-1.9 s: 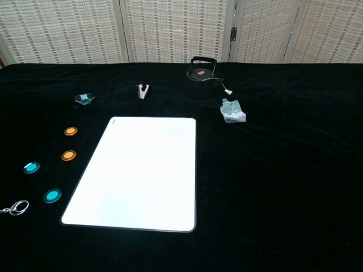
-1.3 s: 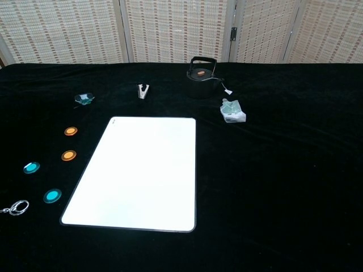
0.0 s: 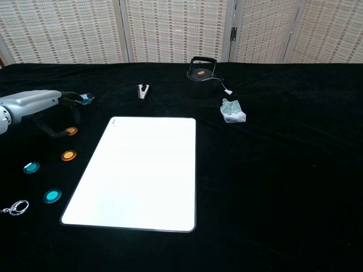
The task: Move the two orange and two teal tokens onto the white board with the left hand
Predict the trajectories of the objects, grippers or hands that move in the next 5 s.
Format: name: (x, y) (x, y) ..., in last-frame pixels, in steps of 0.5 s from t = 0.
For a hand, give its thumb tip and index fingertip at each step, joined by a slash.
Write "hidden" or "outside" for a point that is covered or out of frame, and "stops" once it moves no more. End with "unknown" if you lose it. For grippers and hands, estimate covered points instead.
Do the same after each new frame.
orange round token: (71, 131) (71, 131) (71, 131) (83, 128) (106, 131) (123, 138) stops
orange round token: (69, 155) (69, 155) (69, 155) (69, 155) (69, 155) (69, 155) (69, 155) (69, 155) (69, 155) (71, 152) (89, 140)
left robot hand: (68, 133)/(78, 123) (69, 137)/(77, 127) (69, 137)/(76, 127) (81, 134)/(88, 124) (103, 137)/(113, 127) (105, 142)/(115, 132) (78, 149)/(88, 141) (65, 161)/(76, 151) (66, 162)/(76, 151) (67, 159)/(78, 149) (86, 147)/(96, 137)

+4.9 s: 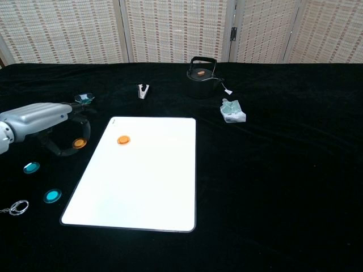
orange round token: (79, 143) (121, 130) (141, 135) (145, 140) stops
teal round token: (32, 168) (32, 168) (32, 168) (32, 168) (32, 168) (32, 168) (32, 168) (32, 168) (31, 168) (44, 156) (89, 154)
left robot hand: (77, 150)/(86, 140) (119, 137)/(128, 127) (140, 142)/(148, 133) (140, 143)/(150, 132) (123, 141)/(137, 126) (64, 150)/(76, 138) (29, 168)/(41, 156) (30, 175)/(42, 163) (31, 175)/(41, 163) (44, 163)/(52, 152) (88, 162)/(98, 152)

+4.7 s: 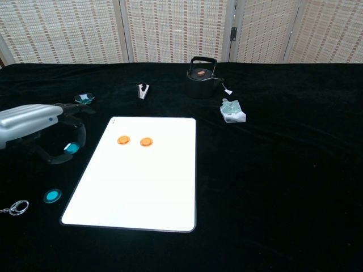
teal round token: (71, 148) (103, 159) (110, 165) stops
teal round token: (52, 196) (52, 196) (52, 196) (52, 196) (52, 196) (52, 196) (52, 196) (52, 195) (67, 171) (107, 158) (135, 161)
left robot hand: (71, 156)/(81, 146) (103, 167)/(113, 157) (103, 166)/(120, 151) (67, 173)/(83, 158) (43, 188)/(61, 172) (44, 203)/(64, 186) (47, 206)/(66, 190) (47, 204)/(62, 190) (64, 180)/(77, 168) (104, 166)/(116, 156) (132, 168)/(144, 159)

